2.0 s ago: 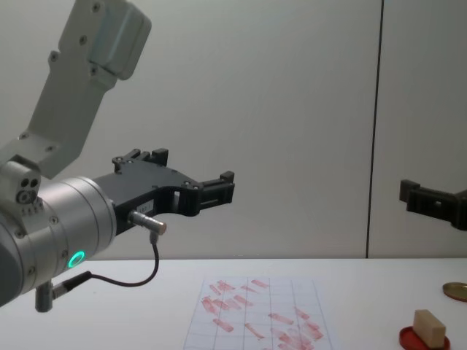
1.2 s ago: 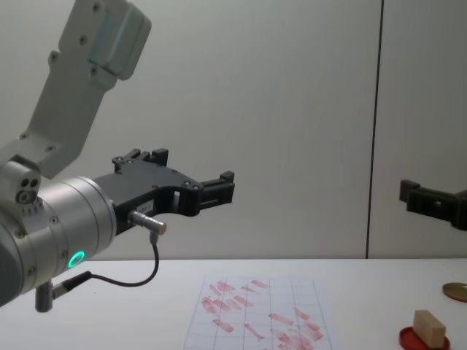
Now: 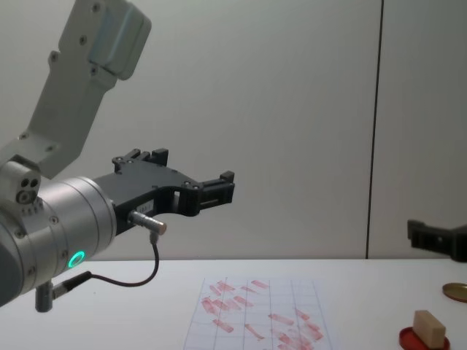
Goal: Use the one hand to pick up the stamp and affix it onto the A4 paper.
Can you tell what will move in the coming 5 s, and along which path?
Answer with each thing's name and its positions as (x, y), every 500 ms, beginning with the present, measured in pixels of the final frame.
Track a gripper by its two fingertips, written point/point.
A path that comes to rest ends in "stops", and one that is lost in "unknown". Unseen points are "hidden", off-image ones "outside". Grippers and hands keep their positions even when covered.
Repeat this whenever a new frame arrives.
wooden block stamp: (429, 329) (429, 329) (429, 329) (429, 329) (429, 329) (429, 329) (431, 329) (435, 333) (435, 333) (420, 283) (385, 252)
robot's right gripper: (409, 230)/outside (418, 257)/outside (420, 281)/outside (414, 300)/outside (406, 311)/(462, 304) (404, 321)/(447, 315) (415, 324)/(432, 322) (422, 330)/(435, 328) (423, 332)/(436, 331) (407, 276)/(420, 274) (372, 244)/(385, 242)

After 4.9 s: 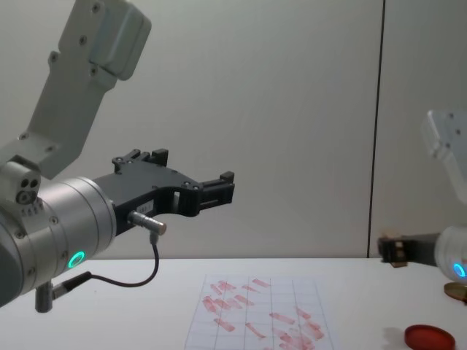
wooden block stamp: (394, 249) (349, 265) (306, 280) (299, 299) (289, 312) (287, 320) (289, 325) (290, 325) (290, 322) (283, 290) (296, 255)
robot's right gripper: (381, 243)/(394, 242) (336, 260)/(348, 258) (295, 277)/(307, 274) (289, 298)/(300, 294) (277, 308)/(288, 305) (276, 321)/(288, 317) (280, 327)/(291, 323) (281, 332)/(292, 328) (282, 332)/(294, 328) (272, 287)/(283, 284) (273, 241)/(285, 239)

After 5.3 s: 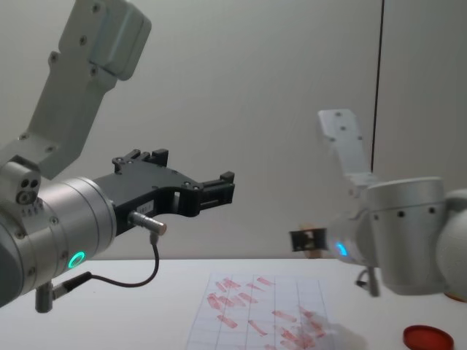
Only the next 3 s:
wooden block stamp: (311, 241) (374, 263) (415, 294) (441, 316) (440, 319) (438, 323) (436, 326)
robot's right gripper: (298, 237)/(310, 235) (363, 261)/(375, 259) (404, 292)/(418, 290) (428, 313)/(442, 311) (421, 313)/(438, 312) (401, 312)/(443, 309) (392, 282)/(449, 277)

